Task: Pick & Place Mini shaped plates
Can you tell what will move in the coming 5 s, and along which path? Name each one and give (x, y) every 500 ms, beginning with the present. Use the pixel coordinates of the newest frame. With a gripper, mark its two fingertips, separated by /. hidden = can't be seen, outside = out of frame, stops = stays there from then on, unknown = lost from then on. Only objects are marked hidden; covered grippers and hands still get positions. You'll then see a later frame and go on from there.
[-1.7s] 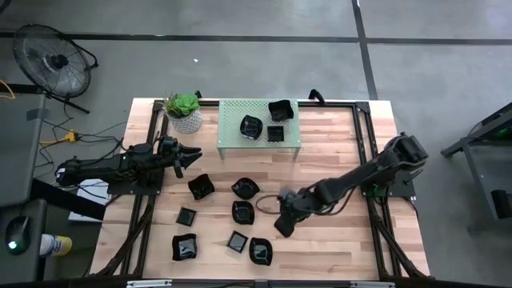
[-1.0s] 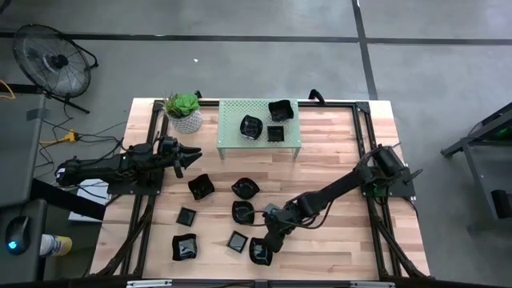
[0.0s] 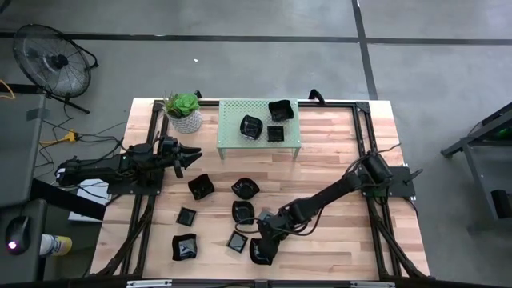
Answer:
black rounded mini plate: (261, 251) (261, 251) (261, 251) (262, 250) (258, 235) (252, 194) (253, 151) (253, 127) (249, 121) (252, 124) (252, 126)
robot's right gripper: (266, 245)/(268, 240) (265, 243)/(267, 239) (266, 243)/(267, 242) (266, 241)/(266, 241) (263, 227)/(263, 227) (257, 181)/(257, 181) (261, 142)/(261, 142) (262, 121)/(262, 121) (256, 117)/(256, 117) (261, 120)/(261, 120) (261, 121)/(261, 121)

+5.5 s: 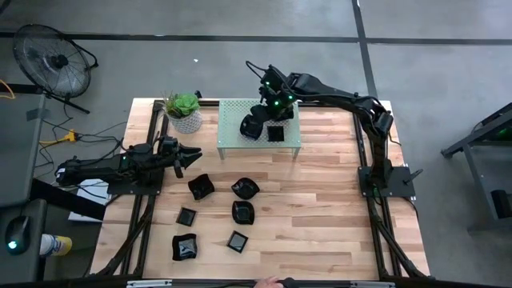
robot's left gripper: (200, 150)/(201, 154) (200, 150)/(201, 154) (200, 150)/(201, 154) (200, 150)/(201, 154) (200, 150)/(201, 154) (200, 150)/(201, 154) (200, 149)/(201, 153) (200, 156)/(201, 160) (195, 176)/(198, 180) stops
robot's right gripper: (258, 120)/(260, 119) (258, 116)/(260, 115) (272, 122)/(274, 119) (285, 149)/(287, 146) (287, 166)/(289, 162) (290, 171)/(291, 168) (289, 171)/(290, 168) (288, 173)/(289, 169) stops

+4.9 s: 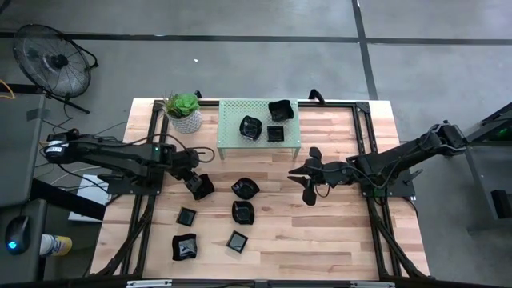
black wavy square mini plate: (201, 186) (201, 186) (201, 185) (205, 182) (212, 170) (228, 154) (240, 149) (250, 146) (252, 142) (253, 141) (255, 138)
robot's left gripper: (194, 176)/(197, 180) (194, 177)/(197, 180) (195, 180)/(195, 180) (197, 173)/(197, 173) (205, 161)/(205, 161) (216, 148)/(216, 148) (227, 147)/(227, 147) (236, 145)/(236, 145) (239, 141)/(239, 141) (240, 140)/(240, 140) (245, 134)/(245, 134)
robot's right gripper: (287, 177)/(288, 173) (287, 177)/(288, 173) (287, 177)/(288, 173) (287, 177)/(288, 173) (287, 176)/(288, 172) (280, 167)/(282, 163) (273, 164)/(276, 161) (265, 160)/(267, 156) (265, 153)/(267, 150) (262, 149)/(267, 144) (262, 144)/(267, 139)

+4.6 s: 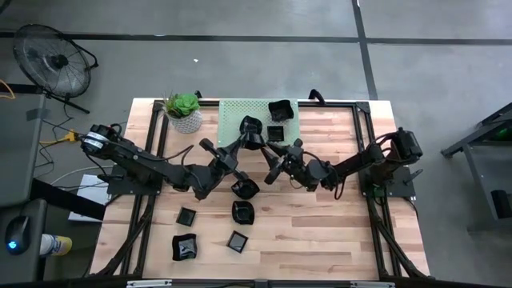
black wavy square mini plate: (253, 141) (256, 137) (257, 136) (258, 136) (261, 135) (260, 136) (260, 136) (259, 136) (259, 137) (271, 122) (285, 103)
robot's left gripper: (240, 139)/(240, 139) (245, 134)/(245, 134) (245, 134)/(245, 134) (247, 132)/(247, 132) (251, 136)/(251, 137) (250, 135)/(255, 143) (249, 134)/(254, 142) (248, 135)/(254, 144) (249, 141)/(254, 149) (241, 138)/(247, 147) (223, 137)/(228, 146)
robot's right gripper: (261, 148)/(266, 143) (262, 142)/(267, 138) (262, 143)/(266, 139) (263, 141)/(265, 140) (264, 140)/(264, 140) (264, 140)/(264, 140) (264, 140)/(264, 140) (264, 140)/(264, 140) (266, 137)/(266, 137) (276, 121)/(276, 121) (290, 103)/(290, 103)

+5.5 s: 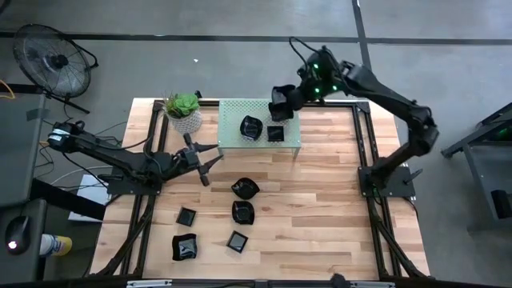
black wavy square mini plate: (283, 96) (282, 99) (286, 97) (284, 101) (282, 104) (281, 106) stops
robot's left gripper: (219, 146)/(223, 155) (222, 160)/(224, 169) stops
robot's right gripper: (289, 98)/(289, 98) (288, 100)/(288, 100) (292, 98)/(292, 98) (290, 101)/(290, 101) (289, 104)/(289, 104) (288, 107)/(288, 107) stops

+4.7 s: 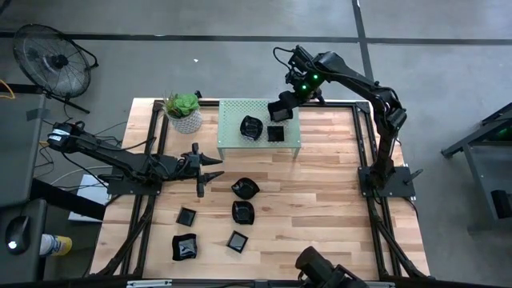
robot's left gripper: (222, 162)/(224, 171) (222, 162)/(224, 172) (221, 164)/(223, 173) (221, 166)/(223, 174) (223, 170)/(226, 178) (229, 170)/(233, 176) (230, 175)/(234, 182) (234, 176)/(237, 182) stops
robot's right gripper: (288, 109)/(290, 108) (289, 107)/(291, 106) (293, 104)/(295, 102) (284, 124)/(286, 121) (284, 147)/(286, 143) (286, 177)/(287, 173) (292, 193)/(293, 189) (287, 202)/(288, 198) stops

